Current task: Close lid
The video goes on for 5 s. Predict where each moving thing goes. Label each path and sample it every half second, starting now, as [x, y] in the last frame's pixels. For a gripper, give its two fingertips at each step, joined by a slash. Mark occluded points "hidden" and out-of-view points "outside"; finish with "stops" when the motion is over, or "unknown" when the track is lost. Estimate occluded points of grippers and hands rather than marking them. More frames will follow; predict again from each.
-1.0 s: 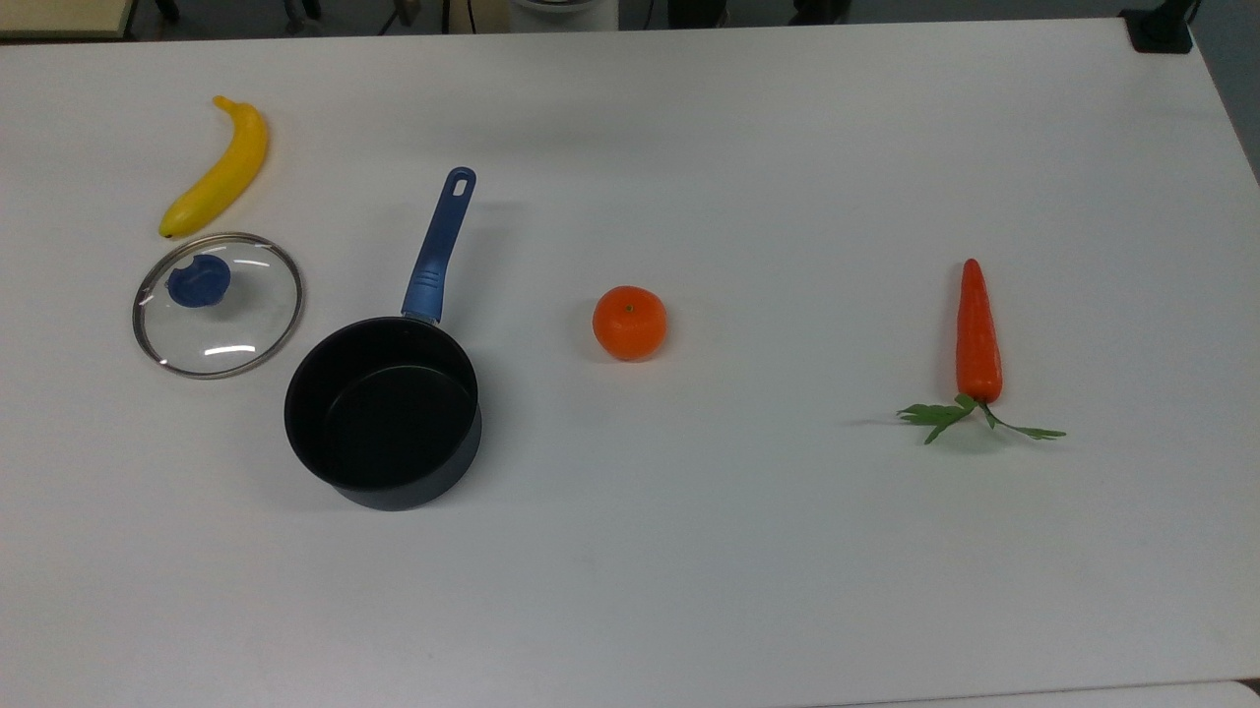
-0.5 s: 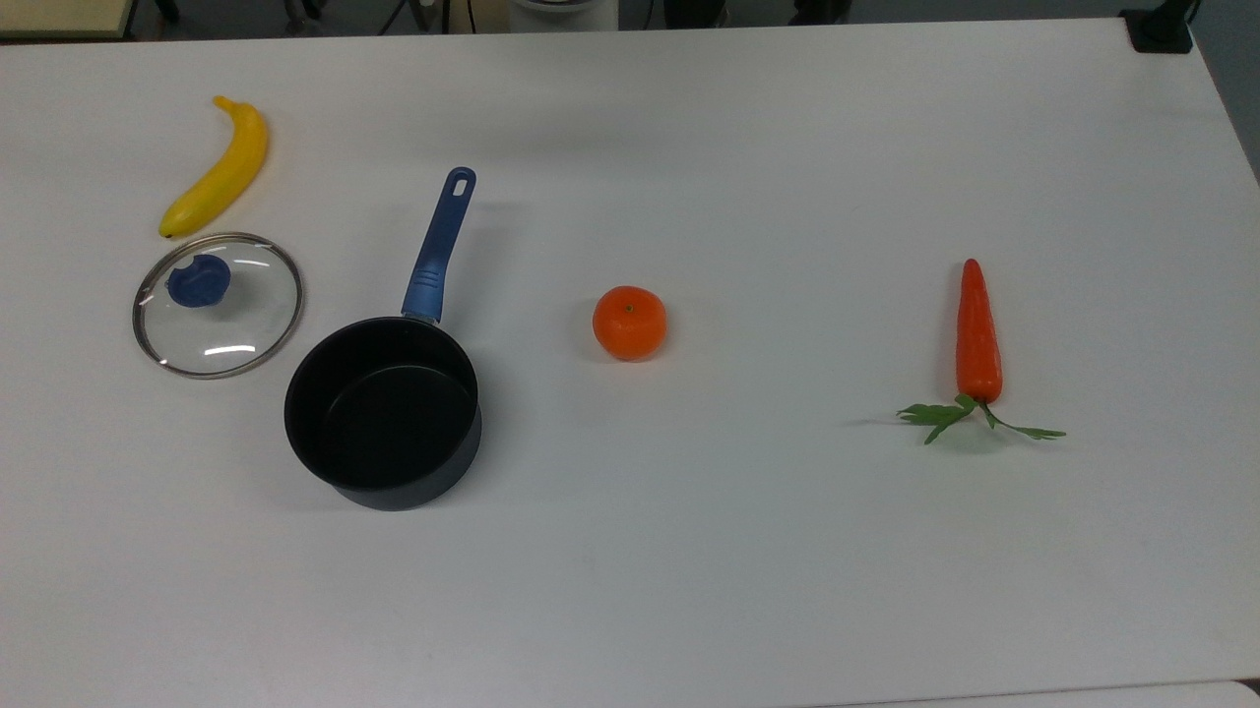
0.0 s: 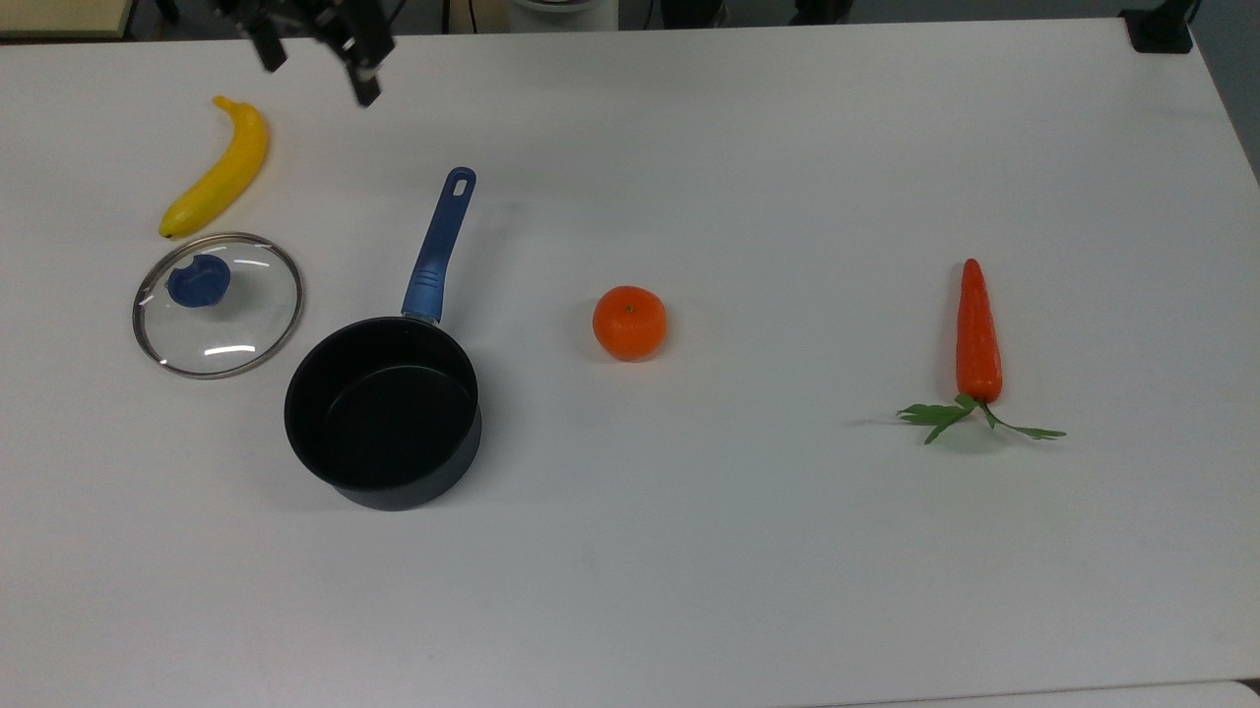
glass lid with blue knob: [218, 305] [218, 305] [218, 305] [219, 310] [220, 319] [220, 319] [219, 319] [213, 322] [182, 288] [223, 288] [361, 339]
gripper: [279, 68]/[366, 99] [146, 160]/[195, 213] [143, 219]/[184, 275] [166, 245]/[209, 300] [168, 263]/[212, 317] [185, 273]/[232, 326] [192, 280]/[234, 327] [199, 290]/[228, 324] [151, 264]/[180, 300] [191, 250]/[228, 286] [335, 299]/[377, 334]

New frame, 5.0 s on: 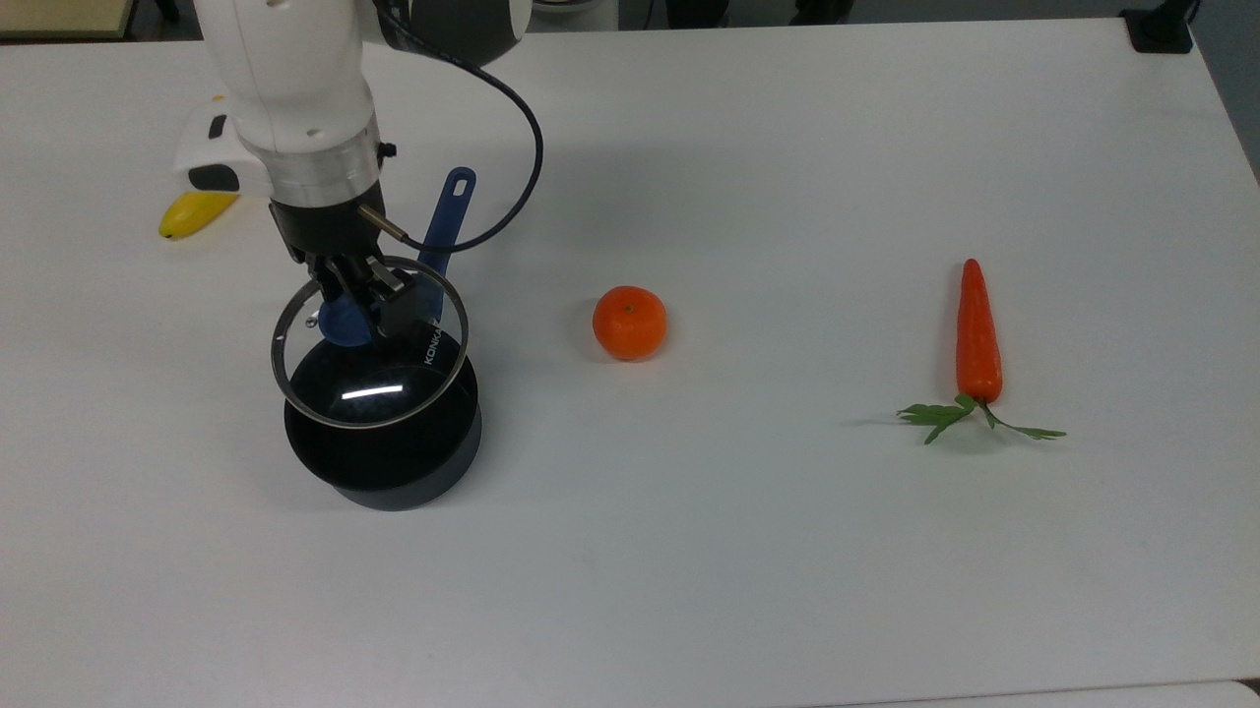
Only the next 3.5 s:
glass lid with blue knob: [370, 342] [372, 367] [371, 390] [372, 397] stops
gripper: [338, 302]/[380, 337] [346, 329]/[388, 364] [344, 354]/[384, 390] [344, 355]/[384, 392] [354, 366]/[395, 402] [352, 367]/[397, 406] [336, 341]/[402, 398] [358, 215]/[443, 260]

